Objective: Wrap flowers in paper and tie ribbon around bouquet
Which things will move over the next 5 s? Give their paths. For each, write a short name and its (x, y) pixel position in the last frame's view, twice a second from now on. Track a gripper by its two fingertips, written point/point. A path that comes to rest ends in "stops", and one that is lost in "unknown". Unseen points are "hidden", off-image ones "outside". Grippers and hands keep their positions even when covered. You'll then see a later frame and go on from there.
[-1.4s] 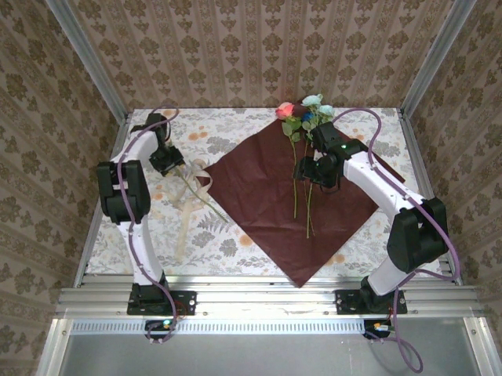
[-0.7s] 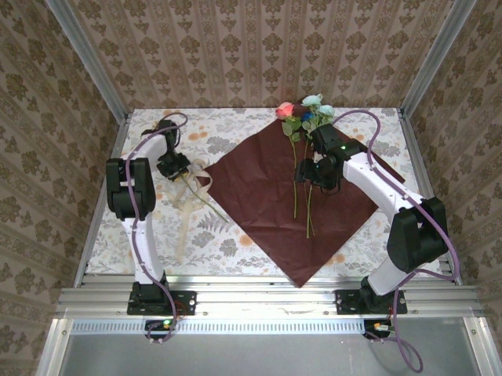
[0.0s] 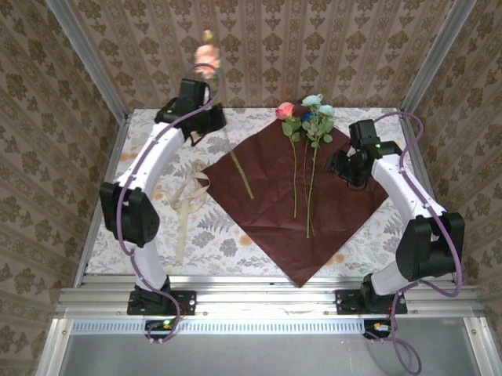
brown and red wrapping paper: (301, 188) (301, 188) (301, 188) (301, 188) (301, 188) (299, 187) (296, 184) (296, 184) stops
peach flower stem: (221, 114) (248, 131) (276, 148) (292, 158) (292, 158) (292, 158) (291, 158) (290, 159) (289, 160) stops
robot's left gripper: (222, 121)/(222, 121) (296, 151)/(297, 150) (279, 147)/(283, 146) (253, 194)/(254, 194) (252, 194)/(252, 194) (241, 186)/(248, 182) (231, 237)/(240, 224) (239, 234)/(246, 219) (247, 226)/(247, 225) (241, 216)/(241, 216) (237, 216)/(237, 215)
robot's right gripper: (328, 169)/(343, 177) (328, 171)/(342, 180) (311, 183)/(328, 187) (263, 255)/(279, 239) (273, 264)/(285, 250) (275, 252)/(275, 251) (267, 243)/(268, 243) (266, 245)/(266, 245) (263, 242)/(269, 239) (285, 208)/(299, 201) (282, 247)/(288, 222)

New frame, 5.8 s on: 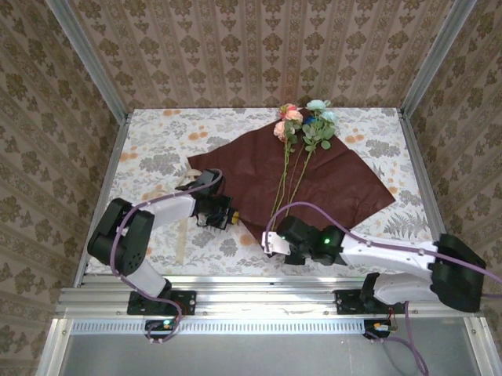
robot's left gripper: (236, 218)/(236, 218) (235, 236)/(239, 227) (224, 223)/(232, 209) (227, 224)/(236, 211) (237, 208)/(240, 204) (239, 203)/(240, 203) (237, 206)/(238, 205) (236, 204)/(236, 204) (236, 204)/(236, 204) stops
robot's right gripper: (282, 245)/(282, 245) (290, 244)/(290, 244) (288, 221)/(288, 220) (287, 210)/(287, 210) (292, 211)/(292, 211) (279, 220)/(290, 204) (255, 229)/(260, 212) (263, 222)/(266, 210) (279, 230)/(281, 218) (291, 231)/(291, 227) (301, 231)/(301, 231)

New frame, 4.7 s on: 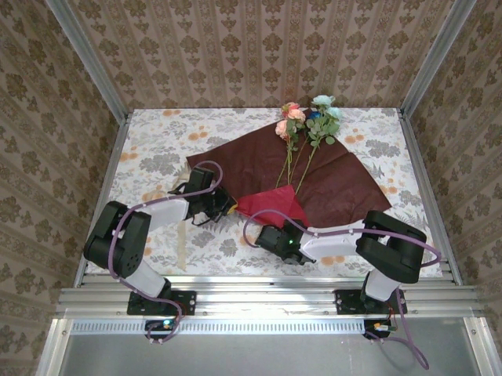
brown and red wrapping paper: (292, 177) (293, 177) (294, 177) (300, 178) (300, 178) (301, 177) (307, 177) (310, 177) (310, 178) (314, 181) (320, 185)
robot's left gripper: (235, 205)/(236, 205) (231, 207)/(236, 201) (233, 207)/(234, 207) (240, 212)/(240, 212) (236, 212)/(241, 208) (235, 205)/(236, 205) (262, 195)/(263, 195) (263, 192)/(264, 192) (260, 196)/(260, 196) (270, 191)/(271, 192) (291, 195)/(291, 195)
robot's right gripper: (293, 233)/(294, 222) (304, 231)/(304, 231) (296, 238)/(304, 219) (272, 211)/(274, 210) (268, 217)/(270, 218) (269, 217)/(271, 217) (266, 216)/(268, 217) (272, 208)/(276, 209) (269, 196)/(270, 197) (269, 184)/(277, 190) (299, 216)/(301, 218)

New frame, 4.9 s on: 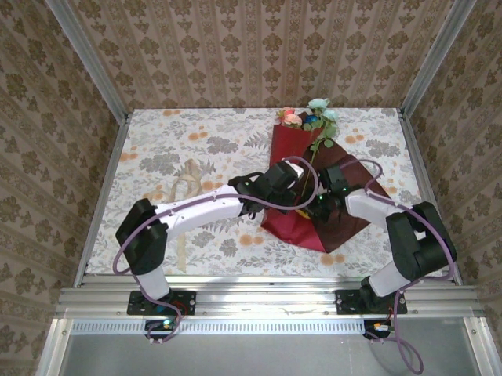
robot's left gripper: (288, 194)/(288, 194) (301, 202)/(302, 202) (308, 205)/(308, 205) (305, 211)/(305, 211) (299, 209)/(308, 215) (268, 222)/(282, 231) (264, 224)/(279, 235) (269, 229)/(274, 233) (267, 234)/(273, 239) (258, 215)/(274, 218) (269, 227)/(280, 223)
robot's right gripper: (297, 208)/(300, 210) (296, 216)/(298, 218) (322, 192)/(331, 202) (321, 169)/(332, 185) (323, 187)/(324, 187) (328, 183)/(328, 183) (330, 184)/(330, 184) (329, 186)/(329, 186) (329, 187)/(329, 188) (328, 190)/(329, 190) (328, 191)/(328, 192)

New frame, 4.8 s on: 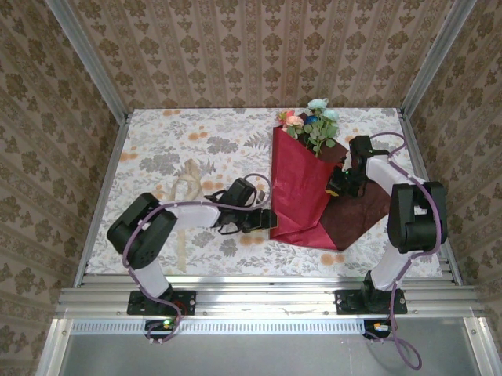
peach flower stem: (294, 164) (295, 163) (295, 163) (295, 162) (294, 161) (293, 160) (293, 159) (296, 158) (294, 159) (282, 163) (284, 165)
pink rose stem: (292, 158) (292, 158) (293, 157) (293, 157) (293, 156) (293, 155) (293, 154) (297, 152) (294, 153) (280, 158) (282, 159)
light blue flower stem: (315, 157) (316, 157) (317, 157) (317, 156) (317, 156) (318, 155) (320, 154) (326, 154) (324, 154) (310, 155) (312, 157)
dark blue flower stem: (302, 166) (303, 166) (304, 165) (304, 164) (304, 164) (305, 163) (306, 162) (312, 162) (310, 162) (297, 163) (298, 165)
robot's left gripper: (263, 227)/(276, 224) (277, 224)/(278, 224) (279, 222)/(279, 222) (281, 221)/(281, 221) (278, 220)/(282, 217) (278, 202)/(279, 202) (279, 186)/(279, 186) (281, 172)/(281, 172) (280, 162)/(280, 161) (264, 179)/(265, 178) (266, 163)/(266, 163)
robot's right gripper: (328, 190)/(328, 191) (328, 193)/(328, 193) (328, 184)/(337, 189) (294, 224)/(295, 225) (291, 225)/(291, 225) (289, 223)/(289, 224) (287, 222)/(287, 222) (286, 219)/(286, 219) (286, 218)/(286, 218) (291, 232)/(292, 232) (293, 234)/(293, 234)

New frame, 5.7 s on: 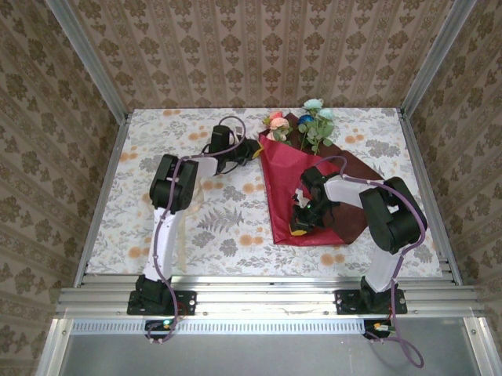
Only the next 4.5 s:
robot's left gripper: (261, 148)/(262, 147) (262, 144)/(263, 143) (265, 204)/(272, 197) (280, 225)/(283, 222) (283, 227)/(283, 226) (283, 227)/(283, 227) (282, 229)/(286, 226) (281, 222)/(288, 219) (298, 239)/(303, 238) (299, 239)/(303, 238)
robot's right gripper: (293, 234)/(293, 234) (293, 234)/(293, 234) (293, 234)/(293, 234) (293, 234)/(293, 234) (316, 210)/(330, 215) (351, 228)/(363, 245) (345, 240)/(349, 253) (346, 247)/(347, 251) (346, 237)/(346, 238) (342, 221)/(342, 222)

